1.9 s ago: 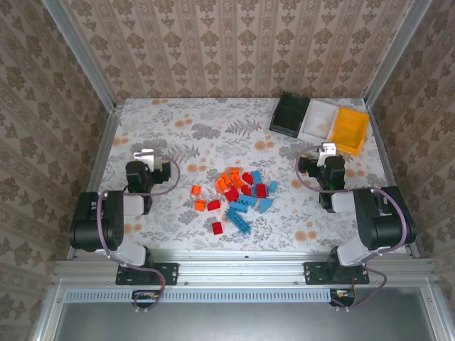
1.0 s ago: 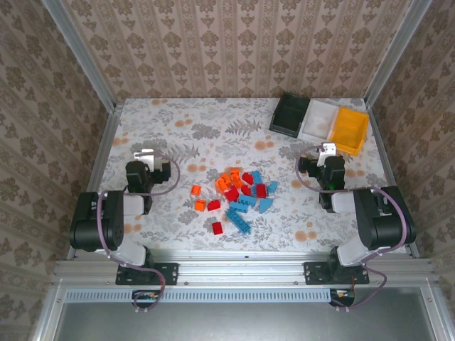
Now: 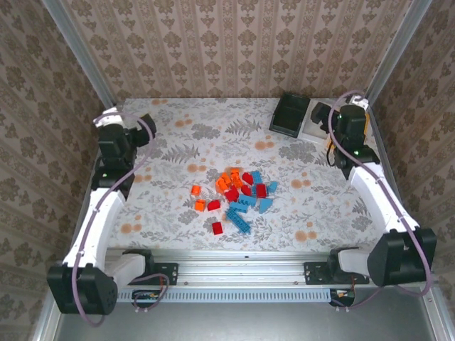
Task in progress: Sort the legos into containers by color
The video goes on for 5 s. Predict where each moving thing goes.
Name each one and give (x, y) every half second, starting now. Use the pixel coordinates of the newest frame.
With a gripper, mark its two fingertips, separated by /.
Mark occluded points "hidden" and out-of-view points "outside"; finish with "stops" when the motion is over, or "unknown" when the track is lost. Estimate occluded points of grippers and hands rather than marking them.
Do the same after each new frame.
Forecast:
black, white and yellow three-bin tray: (319, 123) (319, 123) (319, 123) (287, 130) (256, 137) (249, 141) stops
robot's left gripper: (119, 129)/(144, 118) (151, 164)/(168, 151) (161, 162)/(179, 151) (160, 161)/(178, 149) (159, 163)/(178, 152) (159, 165)/(177, 154) (171, 171)/(189, 160) (173, 179)/(189, 167) (172, 180)/(188, 168) (171, 179)/(187, 168) (193, 174)/(210, 166)
robot's right gripper: (320, 107)/(344, 119) (292, 120)/(312, 126) (296, 123)/(307, 126) (274, 132)/(278, 132) (233, 150)/(238, 150) (227, 152)/(240, 151) (216, 168)/(233, 159) (212, 191)/(227, 181) (213, 186)/(221, 179) (214, 181)/(220, 176) (247, 134)/(255, 132)

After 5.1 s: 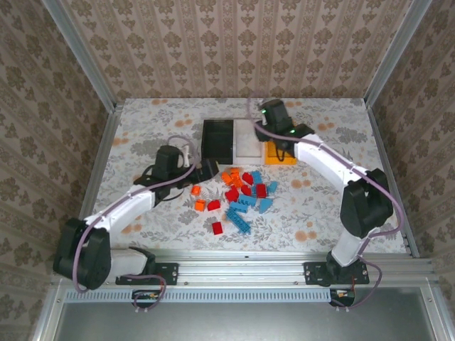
red rectangular lego brick: (261, 190) (261, 190) (261, 190) (261, 190) (261, 190) hidden hidden (245, 143) stops
robot's left gripper: (200, 175)/(217, 168) (221, 179)/(238, 175) (220, 178)/(238, 175) (191, 172)/(210, 166) (185, 185)/(204, 178) (187, 187)/(207, 180) (176, 178)/(195, 169) (178, 179)/(197, 170) (195, 183)/(214, 177) (194, 190)/(213, 184) (192, 189)/(211, 183)
robot's right gripper: (259, 128)/(267, 126) (278, 133)/(286, 132) (275, 132)/(286, 131) (264, 170)/(278, 169) (253, 187)/(268, 186) (257, 186)/(265, 185) (244, 136)/(252, 136) (241, 135)/(252, 134) (242, 177)/(259, 172) (234, 224)/(248, 212) (235, 224)/(242, 218)

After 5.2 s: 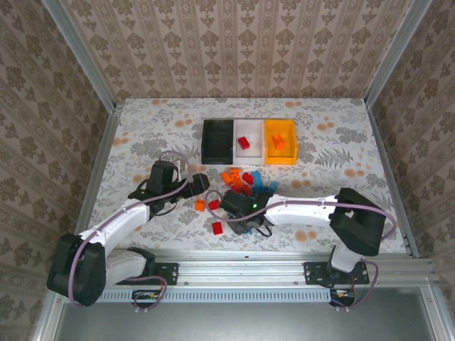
long blue lego piece: (239, 222) (226, 178) (216, 145) stops
small blue lego piece: (272, 187) (272, 187) (272, 187) (272, 187) hidden hidden hidden hidden hidden (216, 151) hidden
robot's left gripper: (188, 189)/(207, 182) (170, 180)/(186, 167) (172, 179)/(183, 164) (174, 180)/(185, 165) (202, 186)/(220, 181) (208, 188)/(228, 187) (202, 187)/(222, 186) (198, 186)/(219, 184) (175, 179)/(196, 172) (169, 184)/(186, 172) (175, 184)/(192, 172)
robot's right gripper: (235, 224)/(242, 218) (223, 186)/(231, 181) (212, 141)/(220, 137) (209, 141)/(220, 136) (239, 152)/(253, 149) (269, 179)/(285, 180) (271, 181)/(282, 183) (273, 181)/(278, 183) (260, 163)/(266, 164) (217, 143)/(222, 142) (213, 143)/(223, 140)

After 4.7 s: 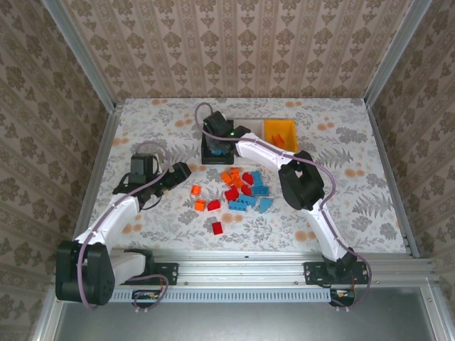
red rounded lego brick: (213, 205) (213, 205) hidden hidden hidden hidden hidden hidden hidden hidden (251, 153)
robot's left gripper: (171, 183)/(188, 171) (177, 187)/(194, 178) (163, 200)/(181, 188) (165, 200)/(183, 188) (166, 200)/(183, 188) (166, 200)/(184, 188) (167, 201)/(184, 189) (167, 201)/(185, 188) (170, 199)/(188, 188) (197, 191)/(216, 186) (196, 191)/(218, 189)
robot's right gripper: (212, 140)/(221, 138) (213, 153)/(224, 150) (200, 202)/(216, 192) (205, 205)/(222, 197) (207, 204)/(222, 197) (211, 206)/(225, 198) (209, 208)/(224, 200) (211, 206)/(221, 200) (212, 188)/(222, 182) (241, 139)/(251, 138) (238, 137)/(253, 134)

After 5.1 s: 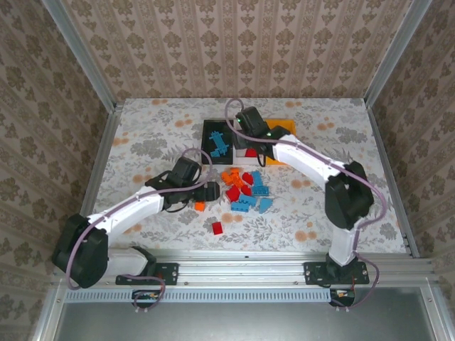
blue curved wedge lego: (265, 205) (265, 205) hidden hidden hidden hidden hidden hidden (222, 148) stops
robot's left gripper: (194, 193)/(216, 192) (188, 199)/(211, 200) (191, 197)/(213, 198) (190, 196)/(213, 196) (189, 195)/(211, 195) (167, 185)/(187, 175) (164, 191)/(181, 178) (169, 194)/(186, 181) (181, 196)/(200, 189) (184, 192)/(203, 185) (182, 197)/(202, 189)
robot's right gripper: (239, 138)/(255, 134) (256, 177)/(273, 174) (258, 203)/(276, 201) (263, 204)/(278, 202) (268, 202)/(277, 201) (237, 166)/(247, 163) (219, 144)/(230, 138) (211, 146)/(227, 138) (233, 171)/(257, 160) (235, 205)/(251, 195) (231, 216)/(243, 203)

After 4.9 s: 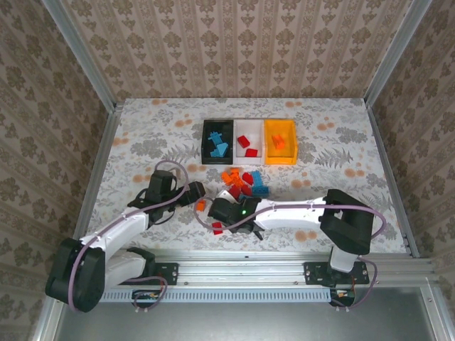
robot's left gripper: (182, 197)/(202, 189) (182, 197)/(201, 189) (181, 198)/(200, 190) (181, 198)/(200, 190) (181, 198)/(200, 190) (176, 194)/(195, 185) (171, 194)/(189, 183) (175, 193)/(193, 183) (182, 194)/(200, 186) stops
robot's right gripper: (232, 218)/(243, 206) (233, 209)/(243, 198) (230, 211)/(238, 203) (231, 212)/(240, 204) (235, 213)/(242, 206) (231, 194)/(237, 188) (216, 139)/(222, 136) (219, 152)/(229, 146) (236, 205)/(246, 196) (234, 217)/(244, 208) (236, 216)/(241, 211)

